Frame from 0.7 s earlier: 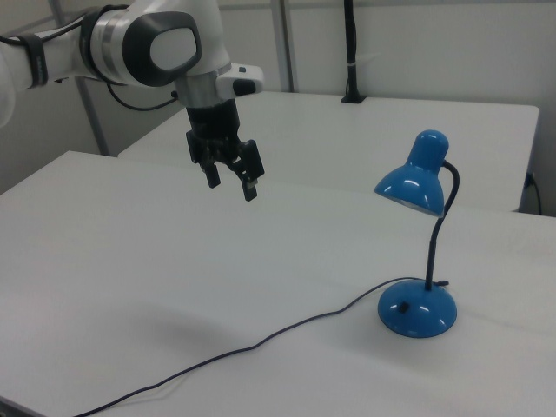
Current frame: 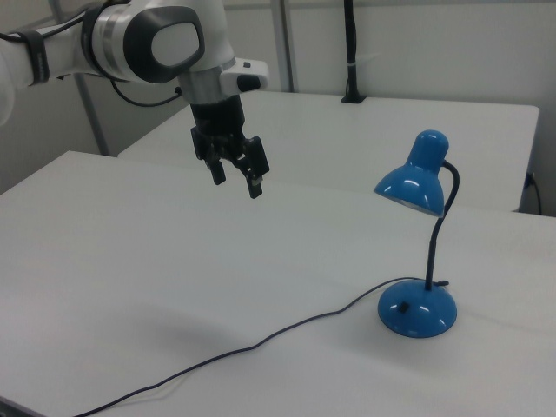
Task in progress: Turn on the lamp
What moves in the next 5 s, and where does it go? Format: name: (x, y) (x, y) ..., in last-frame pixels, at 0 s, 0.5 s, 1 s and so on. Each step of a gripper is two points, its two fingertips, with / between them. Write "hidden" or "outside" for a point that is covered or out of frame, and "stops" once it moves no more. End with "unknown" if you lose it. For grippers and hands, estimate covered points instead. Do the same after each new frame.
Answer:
gripper: (256, 195)/(223, 183) (257, 195)/(223, 184) (256, 200)/(236, 194) (273, 209)/(272, 209) (325, 246)/(325, 246) (371, 274)/(371, 274) (389, 288)/(388, 288) (395, 291)/(395, 291) (403, 297)/(403, 297) stops

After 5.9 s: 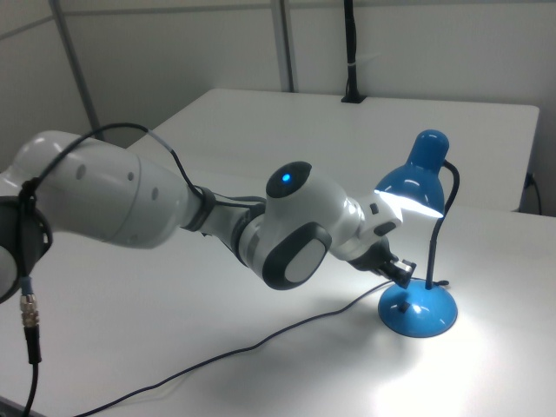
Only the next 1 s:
gripper: (408, 285)/(408, 285) (367, 263)/(366, 263) (289, 226)/(288, 225)

